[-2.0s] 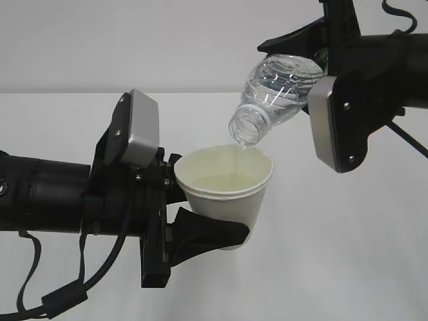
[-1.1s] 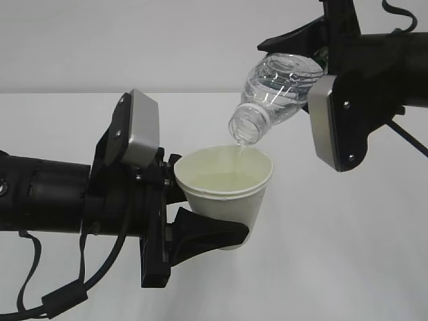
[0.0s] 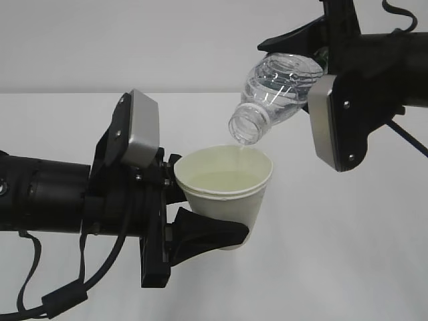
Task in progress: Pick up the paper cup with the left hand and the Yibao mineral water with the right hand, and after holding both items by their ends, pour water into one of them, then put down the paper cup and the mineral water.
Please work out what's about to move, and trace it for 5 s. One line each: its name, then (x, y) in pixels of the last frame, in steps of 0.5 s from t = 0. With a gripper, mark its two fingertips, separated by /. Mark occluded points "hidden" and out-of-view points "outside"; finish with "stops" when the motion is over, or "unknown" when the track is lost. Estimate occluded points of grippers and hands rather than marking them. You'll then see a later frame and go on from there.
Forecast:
clear water bottle with green label: (292, 82) (292, 81) (293, 70) (294, 60) (294, 49) (292, 40) (291, 34) (291, 29) (291, 26) (292, 24) (297, 21)
robot's right gripper: (273, 83)/(266, 48) (273, 83)/(266, 48) (270, 84)/(266, 47) (271, 74)/(270, 33) (268, 72)/(273, 31) (266, 71)/(275, 31) (265, 71)/(276, 31) (264, 70)/(277, 32) (263, 69)/(278, 33) (261, 67)/(277, 33) (262, 60)/(280, 29)

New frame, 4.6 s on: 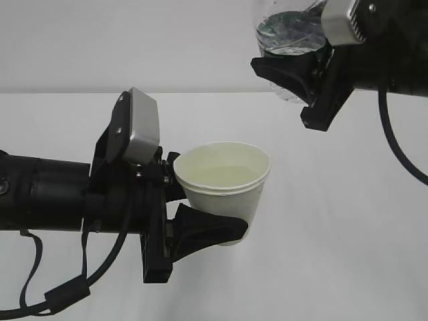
white paper cup: (222, 191) (222, 190) (222, 190) (222, 190) (222, 190) (222, 189) (222, 189) (222, 189) (220, 183) (217, 175) (214, 166)
clear water bottle with green label: (293, 23) (298, 20) (303, 16) (309, 13) (316, 9) (323, 5) (329, 3) (335, 4) (337, 5) stops
robot's left gripper: (231, 192)/(241, 223) (231, 192)/(241, 223) (231, 192)/(241, 223) (231, 191)/(241, 223) (231, 191)/(241, 222) (231, 191)/(241, 222) (231, 191)/(241, 222) (231, 191)/(241, 222) (231, 191)/(241, 222) (229, 188)/(241, 218) (223, 171)/(237, 198)
robot's right gripper: (260, 66)/(277, 34) (264, 53)/(283, 23) (264, 51)/(285, 23) (273, 50)/(295, 26) (279, 44)/(303, 24) (286, 38)/(311, 21) (292, 34)/(318, 21) (297, 35)/(324, 24) (301, 34)/(328, 25) stops

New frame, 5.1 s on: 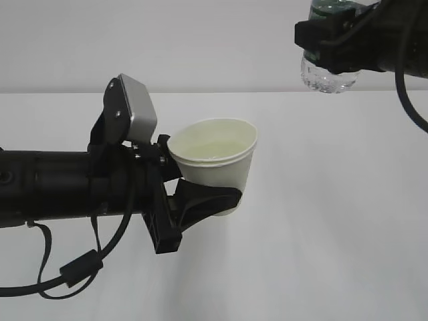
white paper cup: (213, 165) (208, 156) (200, 144) (183, 126) (160, 115) (131, 105) (107, 97) (90, 93) (69, 90) (49, 87) (36, 85)
robot's left gripper: (220, 167)/(235, 193) (214, 158)/(230, 181) (206, 147)/(223, 168) (193, 131)/(212, 150) (165, 121)/(185, 135) (137, 111)/(158, 123) (113, 104)/(135, 114) (95, 100)/(118, 109) (73, 96)/(95, 104) (53, 94)/(76, 101) (38, 94)/(62, 97)

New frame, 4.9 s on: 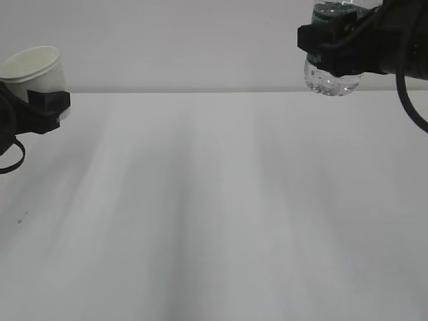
white paper cup: (37, 84) (33, 89) (31, 102) (41, 108) (41, 109) (40, 107) (37, 105) (40, 112) (45, 122) (40, 124) (41, 136)
robot's left gripper: (41, 92)/(65, 96) (37, 97)/(61, 100) (37, 112)/(60, 114) (45, 117)/(67, 120) (45, 118)/(67, 120) (44, 114)/(66, 117) (39, 113)/(62, 115) (44, 120)/(67, 122) (47, 130)/(69, 131) (42, 131)/(64, 132) (43, 144)/(65, 144)

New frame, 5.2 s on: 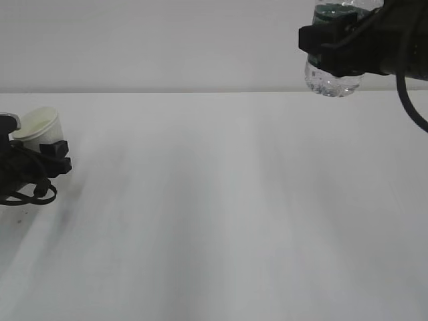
white paper cup: (40, 136) (40, 143) (42, 150) (43, 154) (43, 155) (43, 156) (39, 158) (36, 160) stops
robot's left gripper: (42, 145)/(64, 145) (41, 151)/(63, 151) (44, 160)/(66, 159) (45, 163)/(67, 163) (44, 163)/(67, 163) (42, 161)/(69, 160) (38, 166)/(66, 165) (31, 169)/(60, 167) (29, 168)/(63, 166) (25, 169)/(59, 167) (18, 175)/(52, 173)

